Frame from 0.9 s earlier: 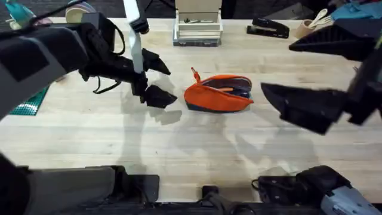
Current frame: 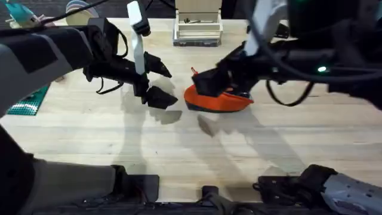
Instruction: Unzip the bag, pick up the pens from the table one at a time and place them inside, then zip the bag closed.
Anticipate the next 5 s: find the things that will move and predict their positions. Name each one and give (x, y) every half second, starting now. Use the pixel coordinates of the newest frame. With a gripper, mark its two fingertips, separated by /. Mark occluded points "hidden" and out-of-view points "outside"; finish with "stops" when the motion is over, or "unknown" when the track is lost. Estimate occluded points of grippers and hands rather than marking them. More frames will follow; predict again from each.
robot's left gripper: (172, 75)/(179, 96) (172, 76)/(179, 97) (172, 76)/(179, 97) (172, 76)/(179, 97) (172, 76)/(179, 97) (172, 76)/(179, 97) (172, 76)/(179, 97) (174, 73)/(180, 94) (190, 75)/(193, 96) (198, 86)/(198, 89) (198, 87)/(198, 87)
robot's right gripper: (195, 75)/(222, 58) (184, 77)/(211, 63) (180, 79)/(206, 66) (179, 82)/(204, 71) (186, 76)/(206, 70) (196, 73)/(197, 73) (197, 68)/(197, 68) (197, 67)/(197, 67) (197, 67)/(197, 67) (197, 68)/(197, 68) (210, 69)/(210, 69)

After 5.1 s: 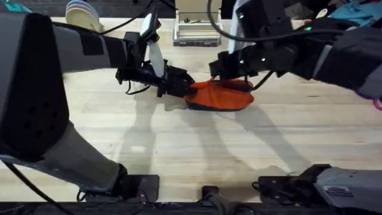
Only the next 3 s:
robot's left gripper: (198, 87)/(198, 87) (198, 88)/(198, 88) (200, 89)/(200, 89) (200, 89)/(200, 89) (199, 88)/(199, 88) (198, 78)/(200, 98) (196, 77)/(198, 98)
robot's right gripper: (215, 70)/(215, 70) (251, 72)/(251, 72) (267, 76)/(267, 76) (268, 89)/(268, 89) (265, 59)/(292, 63) (275, 72)/(305, 68) (281, 85)/(314, 75)

